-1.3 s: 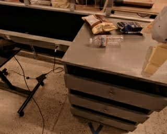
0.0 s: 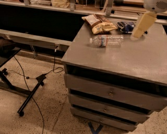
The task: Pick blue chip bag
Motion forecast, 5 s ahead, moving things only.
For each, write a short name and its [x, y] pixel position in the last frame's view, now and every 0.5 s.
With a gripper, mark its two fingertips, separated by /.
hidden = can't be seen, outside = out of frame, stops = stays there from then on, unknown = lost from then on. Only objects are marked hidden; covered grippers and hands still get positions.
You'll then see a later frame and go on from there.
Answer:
robot gripper with yellow fingers: [133, 39]/[139, 20] [132, 37]/[138, 18] [134, 37]/[141, 20] [134, 34]/[142, 21] [134, 28]/[142, 17] [133, 27]/[141, 16] [132, 23]/[140, 14] [129, 22]/[136, 15] [126, 25]/[133, 18] [124, 29]/[131, 21] [122, 31]/[129, 23]

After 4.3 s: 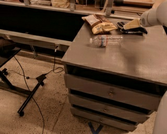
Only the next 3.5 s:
blue chip bag: [132, 28] [132, 28] [131, 27] [130, 27] [129, 26] [128, 25] [127, 24] [129, 17]
robot gripper with yellow fingers: [124, 28]/[131, 21] [123, 30]/[129, 23] [124, 31]/[130, 24] [127, 32]/[131, 26] [129, 32]/[132, 28] [131, 27]/[133, 24] [132, 23]/[133, 20] [135, 16]/[137, 13]

